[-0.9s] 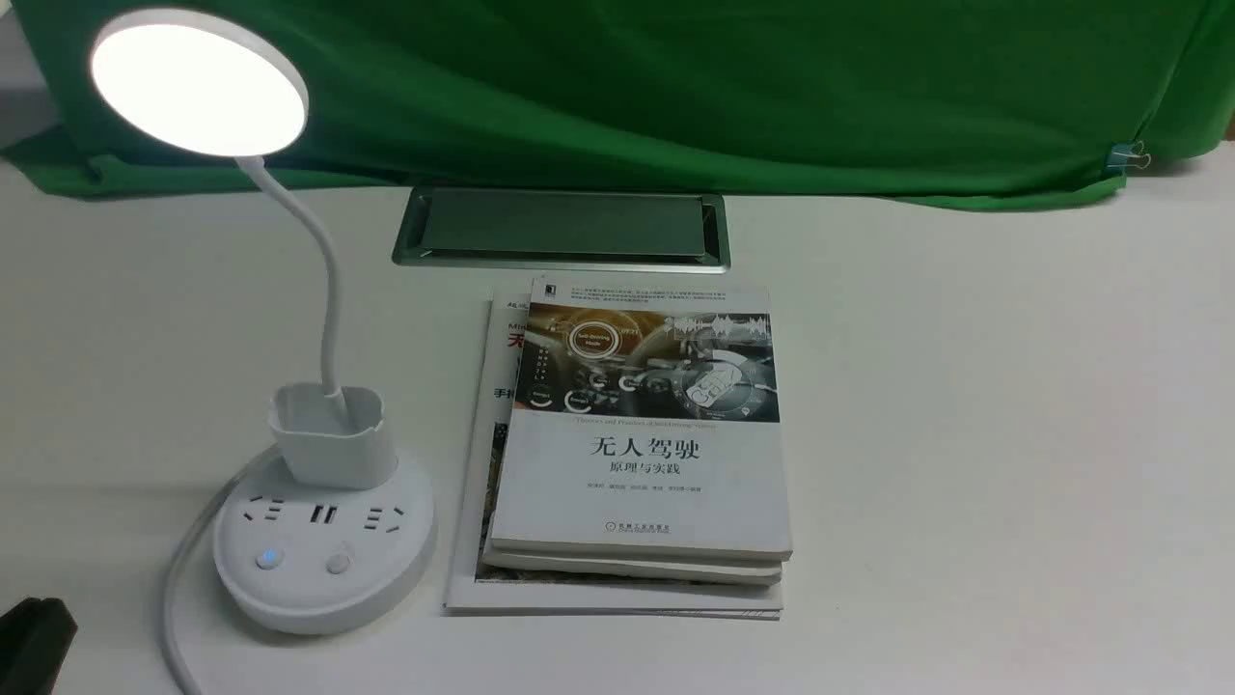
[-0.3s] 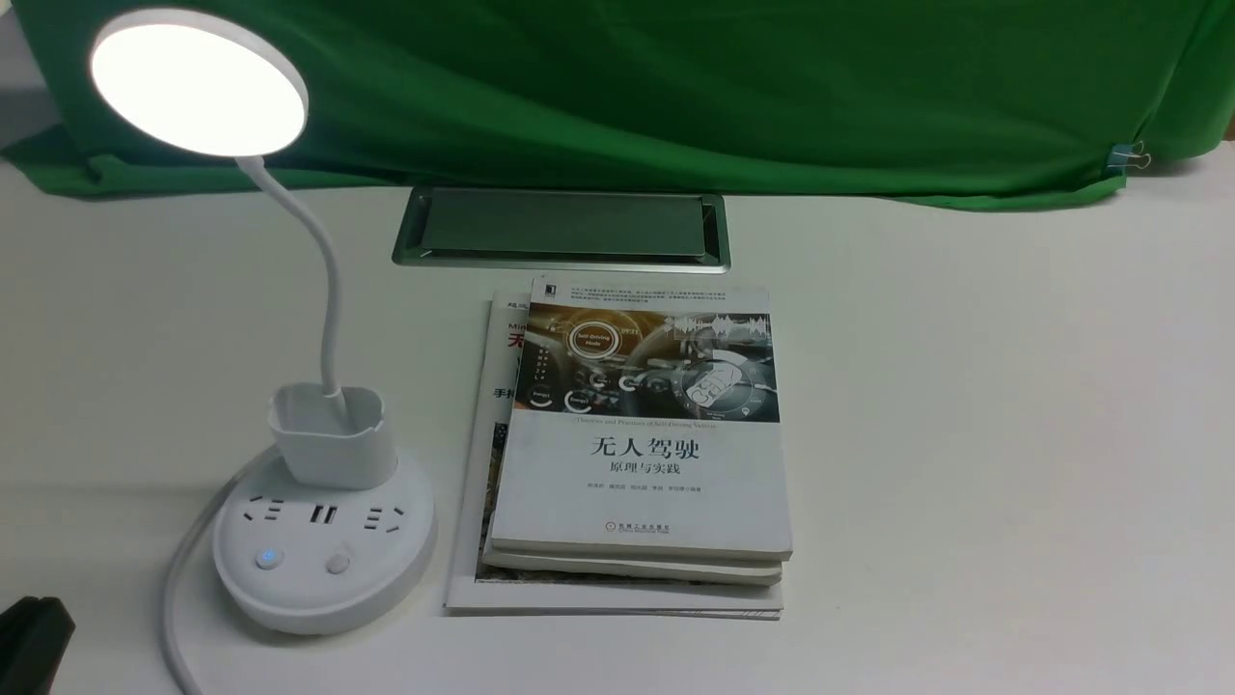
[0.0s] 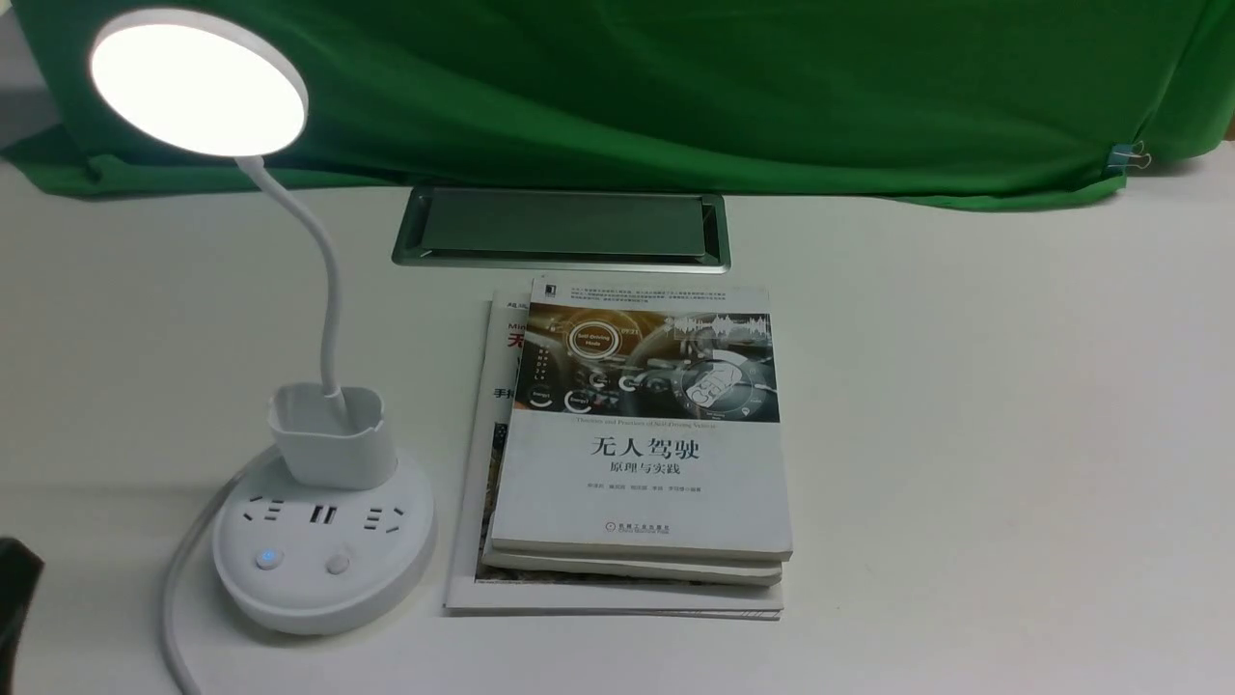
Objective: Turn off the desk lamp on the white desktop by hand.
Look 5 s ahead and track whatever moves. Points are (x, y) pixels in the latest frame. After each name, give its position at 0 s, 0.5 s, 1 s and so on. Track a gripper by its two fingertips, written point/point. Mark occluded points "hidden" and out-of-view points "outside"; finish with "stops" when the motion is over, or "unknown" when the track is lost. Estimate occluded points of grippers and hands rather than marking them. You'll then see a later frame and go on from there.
robot's left gripper: outside outside outside (167, 471)/(171, 471) (342, 528)/(345, 529) (352, 540)/(354, 541) (339, 553)/(341, 554) (341, 508)/(343, 508) (173, 377)/(177, 378) outside (10, 541)/(14, 542)

